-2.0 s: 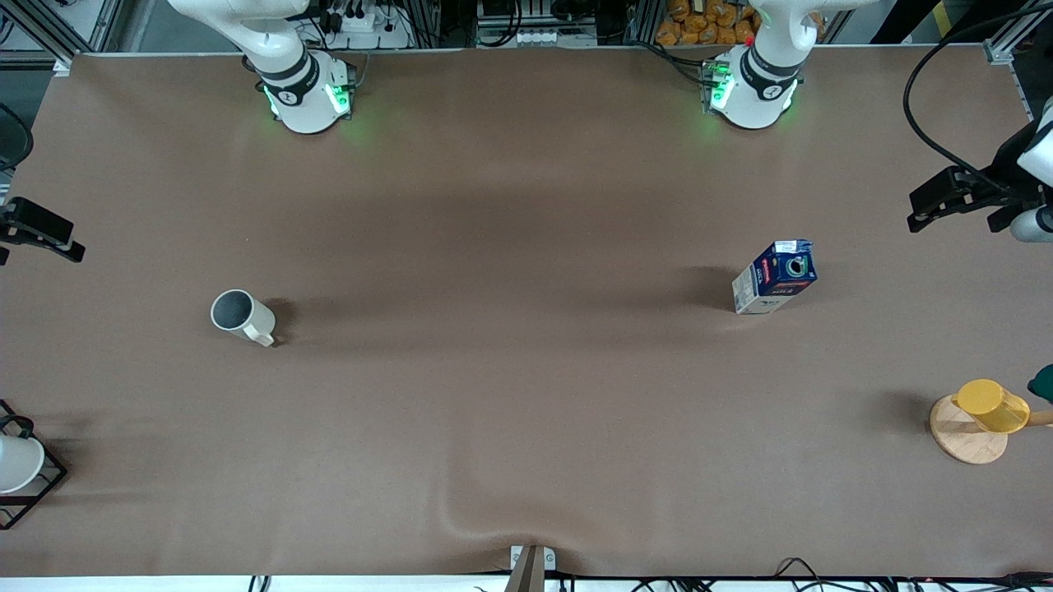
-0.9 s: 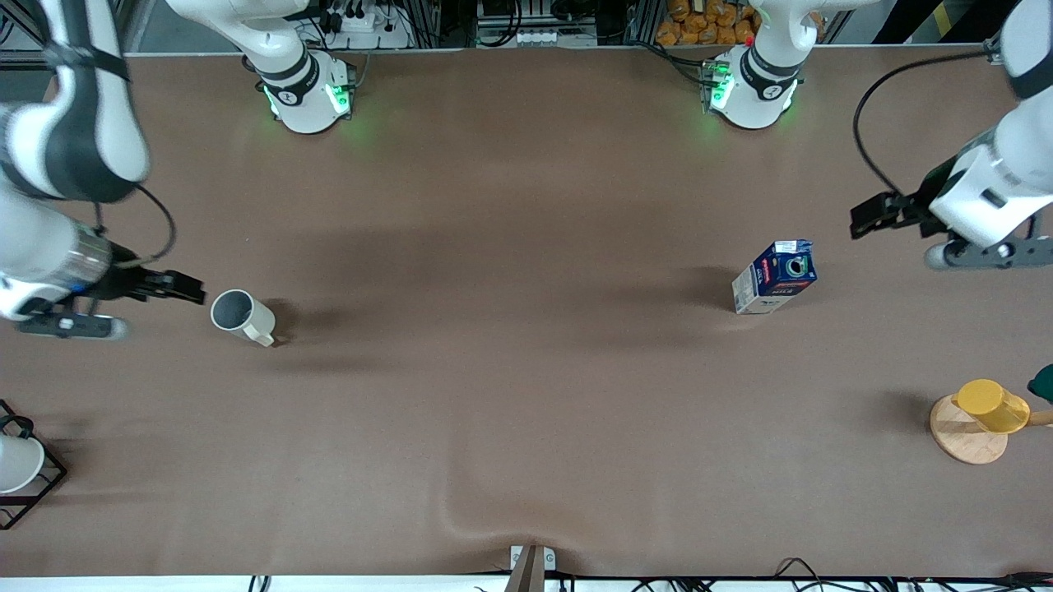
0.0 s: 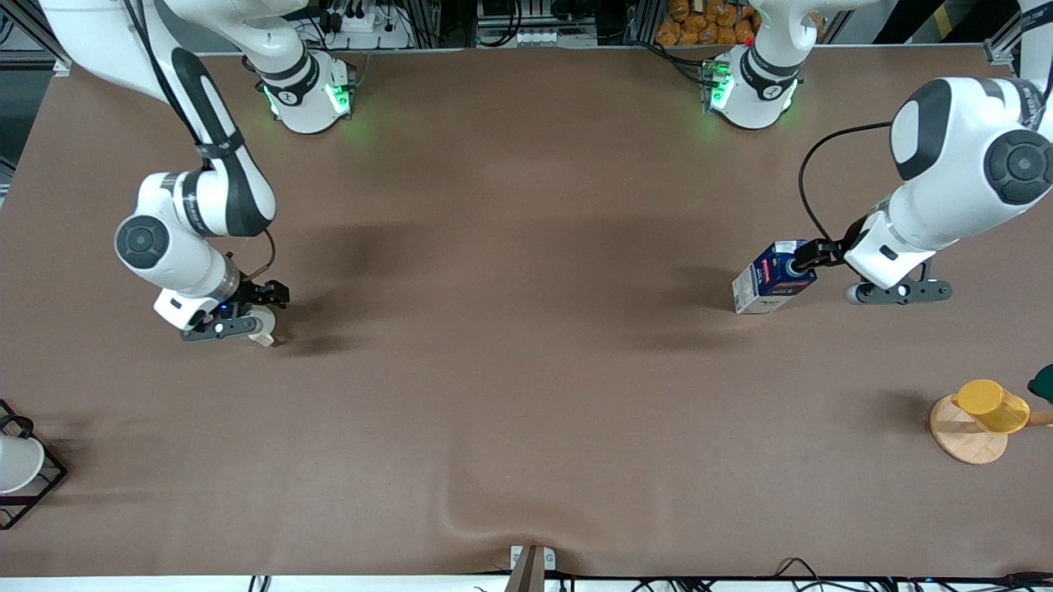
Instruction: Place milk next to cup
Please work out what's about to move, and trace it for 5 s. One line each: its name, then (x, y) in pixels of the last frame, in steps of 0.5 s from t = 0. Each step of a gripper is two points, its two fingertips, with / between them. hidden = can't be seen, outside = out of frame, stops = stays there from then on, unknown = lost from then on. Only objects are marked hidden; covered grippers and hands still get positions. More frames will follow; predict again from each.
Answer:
grey mug: (242, 316) (250, 315) (289, 302) (410, 259) (487, 227) (504, 236) (507, 252) stops
blue and white milk carton: (773, 276) (773, 276) (773, 276) (773, 276) (773, 276) (773, 277) (772, 280) (756, 281) (712, 271) (640, 242) (565, 214)
robot's left gripper: (802, 268)/(855, 266) (789, 272)/(840, 270) (775, 274)/(824, 273) (772, 271)/(820, 270) (770, 271)/(818, 269) (767, 272)/(805, 269) (772, 273)/(799, 271) (765, 272)/(793, 271) (719, 263)/(749, 265) (628, 225)/(656, 224) (548, 198)/(574, 194)
robot's right gripper: (236, 312)/(279, 305) (259, 311)/(269, 310) (292, 305)/(294, 305) (432, 261)/(434, 260) (499, 223)/(500, 222) (516, 227)/(518, 226) (517, 248)/(519, 247) (481, 253)/(511, 251) (401, 264)/(453, 260) (211, 260)/(271, 259) (100, 230)/(165, 237)

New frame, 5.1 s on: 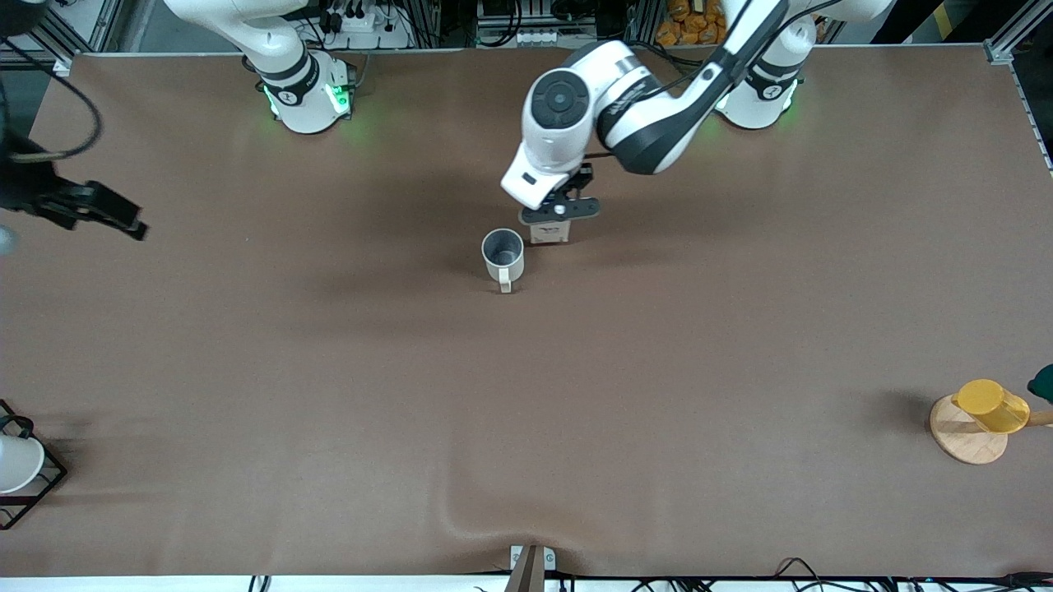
blue and white milk carton: (551, 209) (521, 194) (515, 200) (510, 204) stops
robot's left gripper: (535, 195)/(562, 192) (501, 183)/(526, 180) (497, 191)/(522, 189) (491, 192)/(516, 189) (484, 194)/(511, 191) (473, 197)/(519, 192) (505, 196)/(559, 186) (617, 242)/(673, 221) (731, 278)/(790, 259) (840, 248)/(910, 237) (904, 221)/(977, 217)
robot's right gripper: (78, 224)/(143, 234) (20, 225)/(89, 226) (42, 219)/(108, 224) (45, 221)/(111, 226) (33, 221)/(100, 227) (36, 224)/(103, 230) (10, 221)/(80, 229) (3, 220)/(73, 228) outside/(69, 228) outside/(64, 229) outside/(61, 233)

